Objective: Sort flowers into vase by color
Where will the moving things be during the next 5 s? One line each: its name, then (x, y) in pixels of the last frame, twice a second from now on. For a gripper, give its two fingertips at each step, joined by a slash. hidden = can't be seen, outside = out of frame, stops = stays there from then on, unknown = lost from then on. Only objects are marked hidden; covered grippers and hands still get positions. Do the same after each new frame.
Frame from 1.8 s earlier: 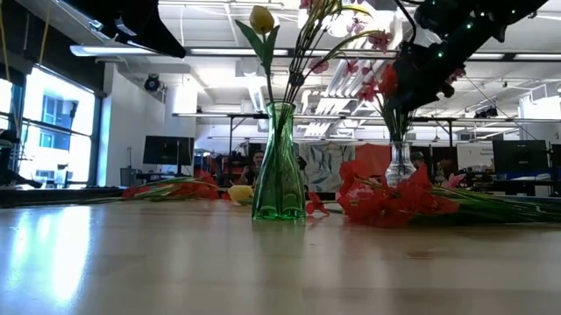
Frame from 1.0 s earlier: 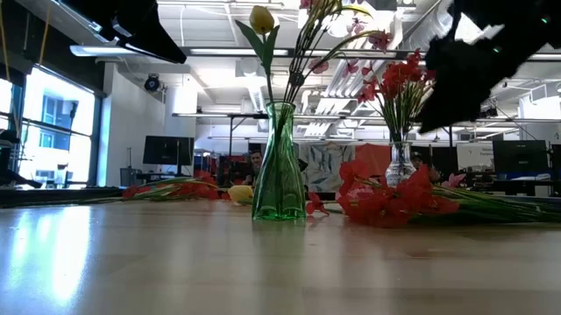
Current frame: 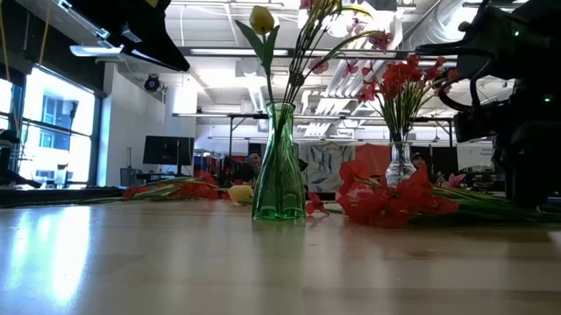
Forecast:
pink flower bunch: (447, 198) (411, 122) (432, 45) (447, 7) hidden hidden hidden (363, 9) hidden (384, 4) (331, 7)
pink flower bunch: (316, 58) (316, 58) (316, 50) (317, 46) (319, 46) (322, 47) (318, 48) (308, 52) (305, 58) (316, 61) (316, 61)
robot's left gripper: (182, 66)/(188, 67) (182, 66)/(188, 67) (182, 67)/(188, 67) (182, 67)/(188, 67) (182, 69)/(188, 69) (182, 69)/(188, 69) (183, 69)/(188, 69) (183, 69)/(188, 69) (185, 67)/(190, 68) (192, 85)/(194, 85) (203, 123)/(203, 123)
robot's right gripper: (524, 225)/(519, 222) (451, 170)/(451, 170) (433, 3)/(432, 3) outside outside outside outside outside outside outside outside

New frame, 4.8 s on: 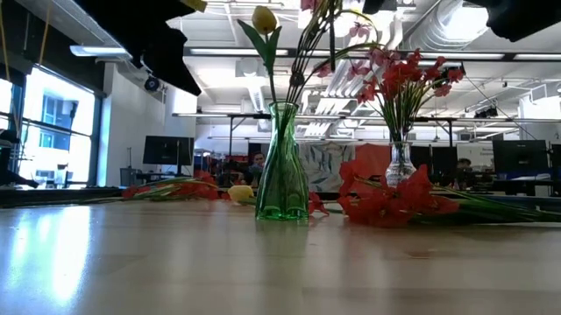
green glass vase: (282, 168) (282, 168) (282, 168) (282, 168) (283, 168) (288, 168) (303, 169) stops
pink flower bunch: (331, 7) hidden hidden (291, 8) (290, 14) (293, 30) (309, 37) (313, 46) (317, 54) stops
yellow tulip: (268, 60) (268, 60) (268, 60) (268, 60) (269, 59) (268, 57) (281, 60) (283, 61) stops
pink flower bunch: (316, 61) (316, 61) (315, 62) (311, 63) (315, 61) (319, 61) (335, 58) stops
robot's left gripper: (199, 93)/(199, 93) (233, 99)/(233, 99) (242, 72)/(242, 72) (242, 72)/(242, 72) (242, 71)/(242, 71) (242, 72)/(242, 72) (228, 71)/(228, 71) (223, 67)/(223, 67) (223, 68)/(223, 68) (221, 74)/(221, 74) (210, 99)/(210, 99)
robot's right gripper: outside outside outside outside outside (277, 8)/(283, 22) outside outside outside outside (527, 177)/(504, 183)

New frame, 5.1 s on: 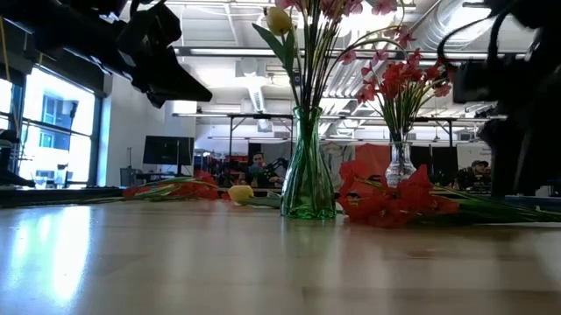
red flower bunch: (428, 201) (426, 189) (413, 143) (419, 37) (417, 23) (409, 59) (402, 89) (400, 102) stops
pink flower bunch: (335, 61) (335, 61) (335, 61) (335, 61) (335, 61) (328, 63) (320, 65) stops
robot's left gripper: (211, 99)/(211, 98) (211, 98)/(211, 98) (211, 98)/(211, 98) (211, 98)/(211, 98) (210, 96)/(210, 96) (211, 96)/(211, 96) (211, 97)/(211, 97) (211, 97)/(211, 97) (211, 97)/(211, 97) (168, 119)/(168, 119) (124, 142)/(124, 142)
robot's right gripper: (518, 191)/(497, 194) (508, 232)/(501, 231) (458, 158)/(458, 158) (414, 45)/(414, 45) (417, 38)/(417, 38) (404, 71)/(404, 71) (391, 103)/(395, 104) (394, 103)/(405, 106) (416, 80)/(429, 84) (422, 69)/(430, 84) (425, 147)/(418, 158)

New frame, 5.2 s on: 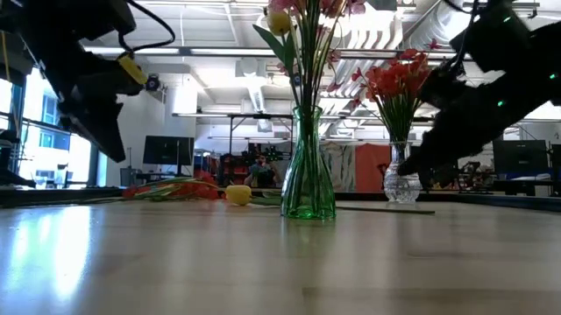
yellow tulip: (302, 201) (303, 201) (323, 190) (386, 149) (458, 78) (531, 7) (459, 6) (387, 4) hidden hidden (253, 11)
yellow tulip: (286, 62) (284, 61) (276, 56) stops
pink flower bunch: (316, 66) (312, 66) (291, 66) stops
robot's left gripper: (120, 158)/(120, 158) (193, 127)/(195, 124) (195, 135)/(197, 133) (204, 108)/(205, 105) (213, 34)/(213, 29) outside outside outside outside outside outside
robot's right gripper: (403, 169)/(400, 173) (325, 204)/(328, 200) (346, 209)/(346, 209) (404, 154)/(404, 155) (437, 2)/(437, 2) outside outside outside outside outside outside

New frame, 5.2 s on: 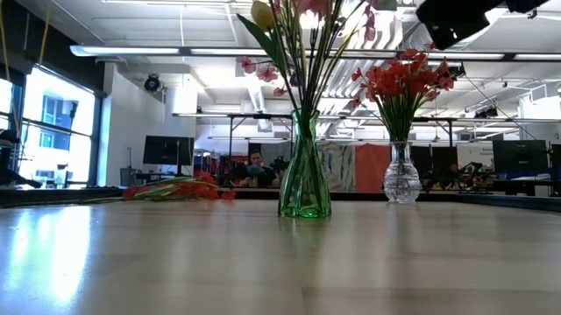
yellow tulip: (273, 9) (282, 10) (284, 16) (285, 22) (286, 28) (293, 45) (287, 52) (282, 58) stops
robot's left gripper: outside outside (311, 8)/(311, 6) (292, 2)/outside outside (302, 1)/(302, 0) outside (212, 8)/outside (134, 94)/(136, 93) (91, 176)/(102, 180) (80, 204)/(87, 207)
robot's right gripper: outside/(425, 16) outside/(421, 2) outside/(405, 2) outside/(397, 15) outside/(397, 14) outside/(396, 12) outside/(396, 12) outside/(396, 13) (416, 18)/(393, 36) (402, 25)/(384, 42) (392, 32)/(377, 48)

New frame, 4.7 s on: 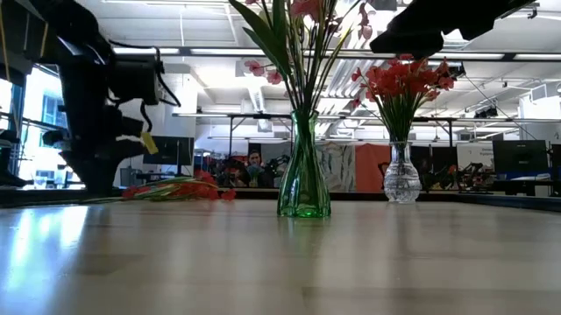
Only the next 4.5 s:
red flower bunch: (170, 190) (173, 188) hidden hidden hidden hidden hidden hidden (411, 12) (409, 19)
robot's left gripper: (91, 188)/(103, 192) (95, 202)/(96, 202) (186, 62)/(186, 62) outside outside outside outside outside outside (190, 60)/(196, 61)
robot's right gripper: (392, 32)/(377, 47) (392, 33)/(377, 48) (392, 44)/(377, 61) outside outside outside outside outside outside (396, 31)/(396, 31)

